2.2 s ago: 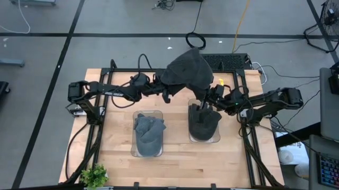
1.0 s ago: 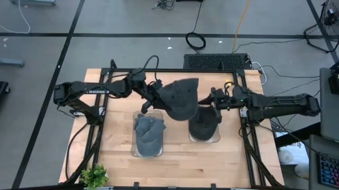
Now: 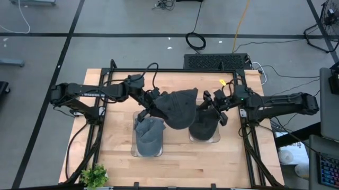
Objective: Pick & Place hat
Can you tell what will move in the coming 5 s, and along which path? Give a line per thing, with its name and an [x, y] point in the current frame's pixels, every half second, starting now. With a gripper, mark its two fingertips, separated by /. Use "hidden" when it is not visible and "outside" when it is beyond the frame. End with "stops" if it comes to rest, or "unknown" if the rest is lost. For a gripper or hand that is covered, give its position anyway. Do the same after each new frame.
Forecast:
dark gray baseball cap: [177, 108] [179, 111] [181, 112] [190, 115] [198, 117] [202, 119] [202, 121] [202, 123] [202, 124] [205, 119] [209, 115]
black baseball cap: [204, 122] [204, 122] [204, 122] [204, 122] [204, 122] [204, 122] [204, 122] [204, 122] [204, 122] [206, 119] [211, 116]
clear plastic tray: [204, 121] [204, 121] [204, 121] [204, 121] [204, 121] [204, 121] [204, 121] [204, 121] [204, 121] [207, 118] [212, 114]
robot's left gripper: [169, 117]/[169, 118] [169, 119]/[169, 119] [172, 117]/[171, 118] [171, 100]/[166, 109] [161, 81]/[161, 93] [161, 81]/[161, 92] [161, 80]/[162, 90] [161, 80]/[162, 90] [161, 80]/[162, 90] [160, 81]/[161, 91] [161, 85]/[162, 95]
robot's right gripper: [198, 115]/[195, 110] [194, 115]/[190, 111] [190, 115]/[190, 115] [197, 110]/[197, 110] [207, 123]/[207, 123] [209, 130]/[209, 130] [209, 132]/[209, 132] [209, 132]/[209, 127] [212, 127]/[212, 123] [216, 117]/[217, 114] [220, 107]/[221, 104]

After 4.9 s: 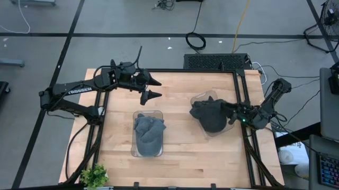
robot's right gripper: [221, 104]/[223, 102] [219, 108]/[222, 103] [222, 100]/[227, 95] [217, 110]/[218, 105] [217, 103]/[224, 95] [219, 113]/[229, 107] [218, 103]/[228, 97] [212, 104]/[219, 96] [215, 123]/[215, 123] [220, 116]/[220, 116] [218, 115]/[218, 115]

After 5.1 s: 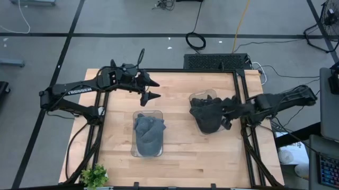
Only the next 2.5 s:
robot's left gripper: [159, 86]/[161, 95] [150, 92]/[150, 103] [137, 103]/[134, 114] [137, 108]/[135, 119] stops
robot's right gripper: [219, 114]/[219, 114] [223, 110]/[223, 110] [213, 120]/[213, 120] [215, 127]/[215, 127] [216, 130]/[216, 130] [215, 130]/[215, 130]

